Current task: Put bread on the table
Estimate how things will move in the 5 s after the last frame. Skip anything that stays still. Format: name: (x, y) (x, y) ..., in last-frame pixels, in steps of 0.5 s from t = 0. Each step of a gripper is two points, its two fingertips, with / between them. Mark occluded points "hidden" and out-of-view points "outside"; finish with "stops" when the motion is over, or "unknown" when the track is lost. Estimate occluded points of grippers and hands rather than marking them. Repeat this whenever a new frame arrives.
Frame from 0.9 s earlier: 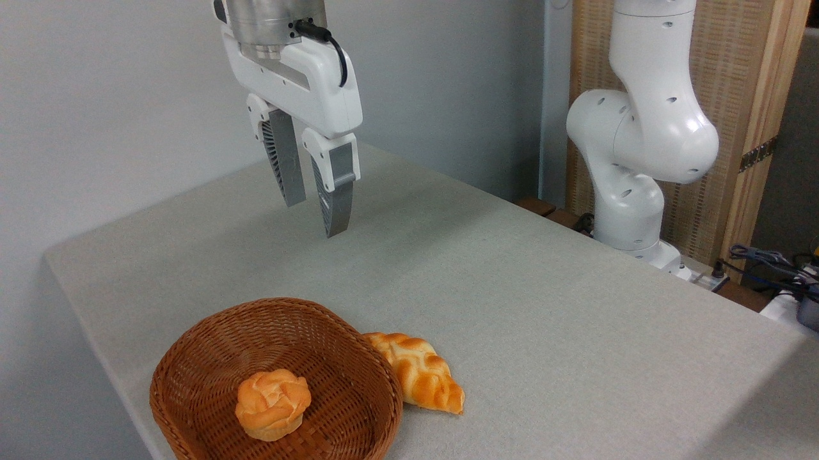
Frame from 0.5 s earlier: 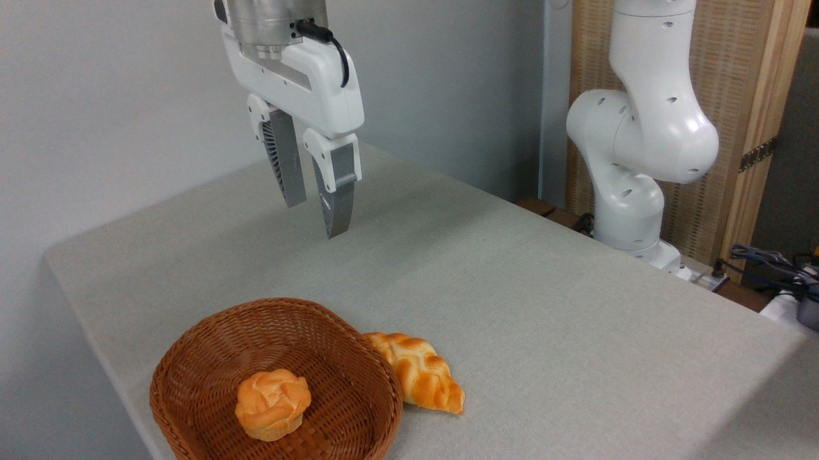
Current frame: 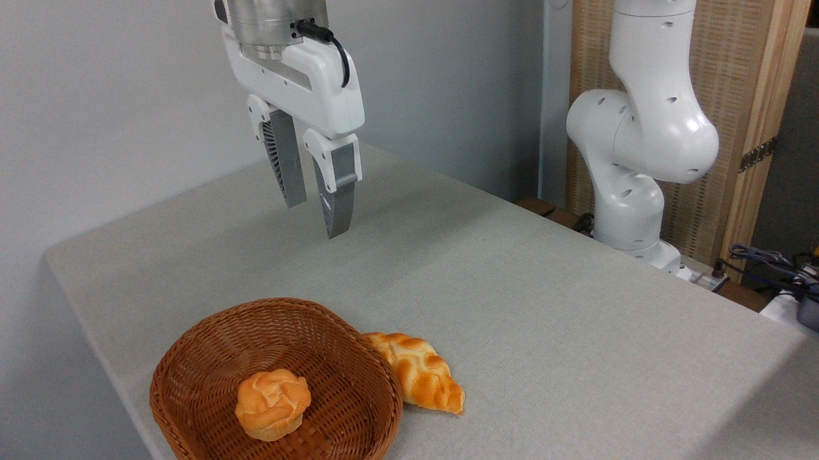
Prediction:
round bread roll: (273, 404) (273, 404) (273, 404) (273, 404) (269, 400) (271, 402) (271, 400) (273, 356) (315, 278) (374, 257) (401, 275)
robot gripper: (338, 235)/(296, 204) (337, 236)/(298, 204) (301, 272)/(274, 233) (290, 386)/(264, 340) (291, 423)/(263, 378) (290, 422)/(267, 384) (284, 410)/(269, 384) (284, 360)/(273, 345) (322, 279)/(313, 269) (372, 249)/(363, 233) (371, 253)/(355, 224)

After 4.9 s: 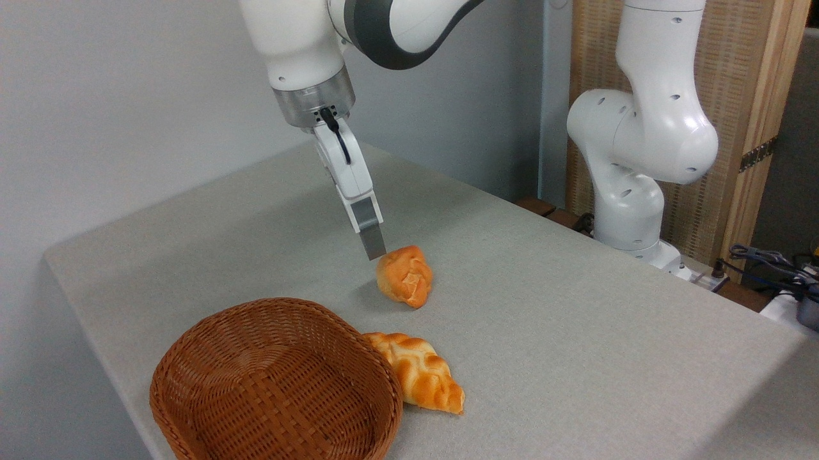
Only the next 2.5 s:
round bread roll: (404, 276) (388, 270) stops
robot gripper: (376, 258)/(363, 229) (349, 234)/(324, 203) (337, 231)/(302, 199) (331, 231)/(290, 199) (332, 235)/(292, 205) (333, 239)/(293, 211)

